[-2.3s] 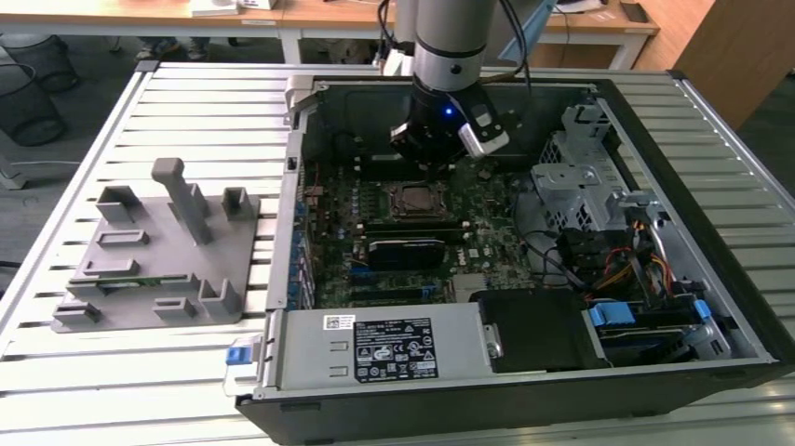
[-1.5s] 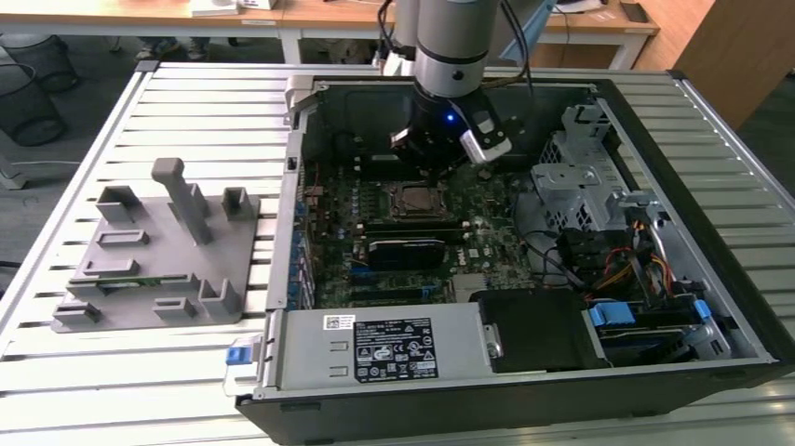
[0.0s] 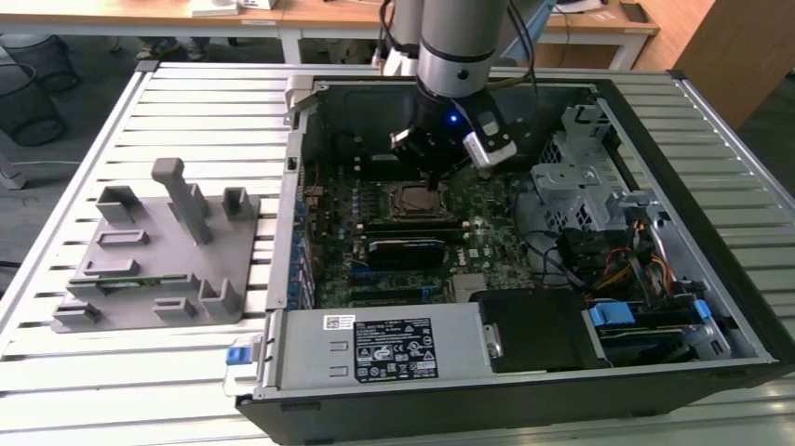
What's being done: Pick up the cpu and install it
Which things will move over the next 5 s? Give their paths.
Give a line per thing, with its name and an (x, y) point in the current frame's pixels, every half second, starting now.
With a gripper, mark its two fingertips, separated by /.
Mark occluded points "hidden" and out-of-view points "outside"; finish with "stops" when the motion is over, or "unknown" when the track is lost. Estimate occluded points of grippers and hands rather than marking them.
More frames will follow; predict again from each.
gripper: (431, 194)/(430, 194) (432, 201)/(432, 201) (433, 204)/(432, 204) (432, 204)/(432, 204) (433, 208)/(433, 208) (434, 213)/(434, 213) (428, 214)/(427, 214) (422, 216)/(421, 216) (415, 217)/(415, 217) stops

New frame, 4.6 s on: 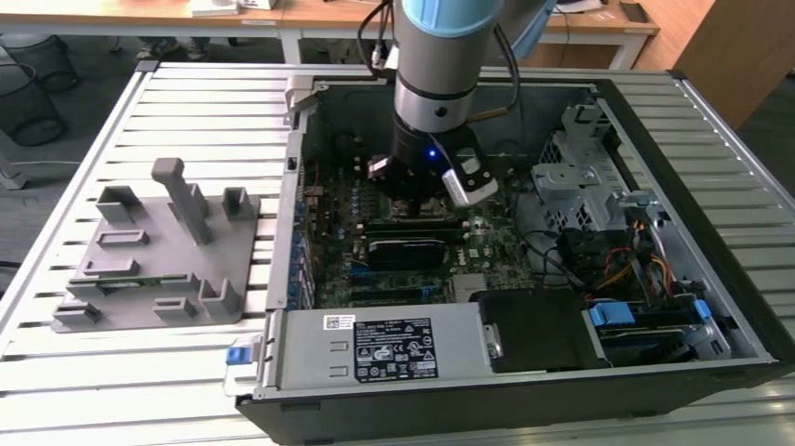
gripper: (412, 219)/(412, 219) (411, 220)/(411, 220) (411, 221)/(411, 221) (408, 224)/(408, 224) (406, 224)/(405, 225) (405, 226)/(404, 226) (403, 225)/(403, 225) (402, 227)/(401, 227) (400, 227)/(400, 227) stops

